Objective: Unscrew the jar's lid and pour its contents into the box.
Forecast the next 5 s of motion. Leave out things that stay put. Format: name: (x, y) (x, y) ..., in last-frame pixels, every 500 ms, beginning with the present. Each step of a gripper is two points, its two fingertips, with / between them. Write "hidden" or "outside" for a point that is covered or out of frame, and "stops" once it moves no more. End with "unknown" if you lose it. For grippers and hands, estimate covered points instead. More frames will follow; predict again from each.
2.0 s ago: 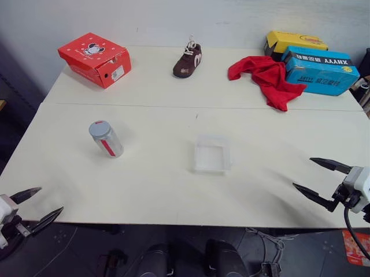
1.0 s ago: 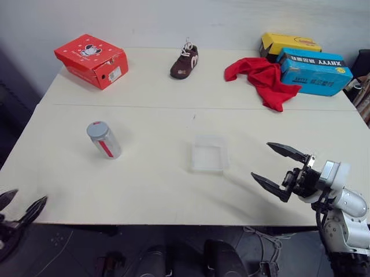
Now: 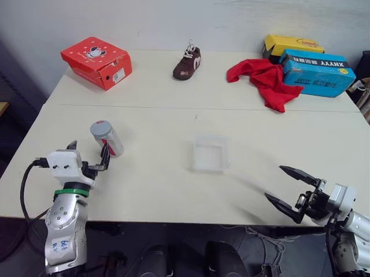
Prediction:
silver jar with red stripe: (108, 140) (110, 139) (111, 138) (133, 140) (160, 142) (187, 146) (190, 147) (197, 161) (196, 164) (202, 155) (203, 156)
grey round jar lid: (101, 129) (103, 128) (106, 128) (129, 128) (159, 128) (187, 130) (191, 130) (197, 145) (196, 148) (204, 140) (206, 141)
left gripper: (76, 140)/(108, 142) (86, 135)/(116, 135) (95, 130)/(125, 128) (123, 130)/(147, 135) (160, 129)/(174, 144) (193, 130)/(199, 154) (197, 132)/(203, 154) (204, 144)/(210, 172) (203, 148)/(210, 176) (210, 140)/(217, 163) (212, 141)/(219, 164)
right gripper: (279, 166)/(264, 193) (276, 162)/(260, 189) (273, 158)/(257, 186) (246, 143)/(230, 171) (213, 124)/(198, 154) (184, 111)/(171, 140) (182, 115)/(172, 138) (182, 133)/(183, 159) (191, 117)/(194, 156) (194, 111)/(187, 147) (188, 113)/(180, 146)

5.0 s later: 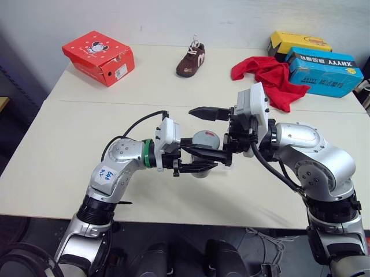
silver jar with red stripe: (203, 156) (201, 155) (200, 154) (199, 154) (198, 155) (198, 155) (198, 156) (198, 156) (197, 155) (192, 152) (183, 142)
grey round jar lid: (206, 141) (203, 140) (201, 139) (201, 140) (200, 140) (199, 141) (199, 141) (199, 141) (198, 138) (251, 128) (297, 156)
left gripper: (212, 141)/(219, 164) (209, 140)/(216, 162) (208, 138)/(214, 161) (207, 139)/(214, 162) (206, 140)/(213, 162) (206, 140)/(213, 163) (206, 141)/(213, 163) (206, 141)/(213, 163) (205, 140)/(212, 162) (200, 139)/(207, 160) (189, 130)/(197, 149)
right gripper: (188, 113)/(180, 146) (198, 118)/(190, 149) (213, 119)/(205, 149) (205, 117)/(197, 148) (197, 116)/(188, 147) (191, 117)/(183, 148) (192, 117)/(185, 148) (191, 119)/(185, 149) (187, 121)/(183, 141) (246, 114)/(237, 127) (300, 142)/(284, 150)

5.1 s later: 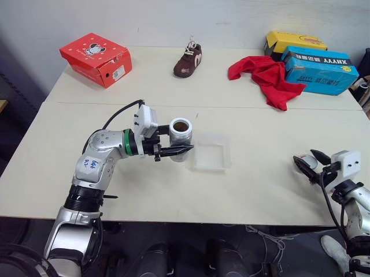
silver jar with red stripe: (180, 140) (188, 117) (206, 105) (222, 95) (226, 102) (219, 104) (212, 100) (204, 97) (223, 98) (208, 104) (140, 105)
grey round jar lid: (306, 163) (306, 164) (313, 167) (315, 170) (314, 169) (313, 168) (312, 167) (310, 166) (314, 168) (310, 165) (301, 161)
small brown pellet: hidden hidden hidden hidden hidden hidden hidden hidden (228, 144) (226, 165) (219, 164)
left gripper: (187, 128)/(194, 146) (195, 106)/(202, 121) (215, 96)/(221, 97) (232, 93)/(240, 94) (235, 104)/(244, 105) (228, 103)/(236, 102) (219, 98)/(227, 94) (210, 92)/(219, 86) (233, 99)/(241, 100) (214, 103)/(225, 105) (132, 98)/(154, 102)
right gripper: (310, 150)/(293, 156) (315, 139)/(293, 156) (291, 154)/(273, 178) (290, 157)/(271, 179) (289, 157)/(269, 178) (285, 159)/(265, 179) (283, 160)/(264, 180) (280, 161)/(262, 181) (280, 161)/(261, 180) (279, 159)/(260, 180) (273, 151)/(256, 176)

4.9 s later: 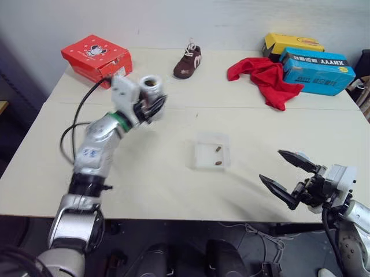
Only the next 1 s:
silver jar with red stripe: (152, 98) (92, 133) (81, 142)
left gripper: (145, 91)/(166, 96) (81, 127)/(104, 126) (71, 140)/(99, 140)
right gripper: (277, 151)/(259, 174) (256, 152)/(244, 184) (257, 157)/(245, 188)

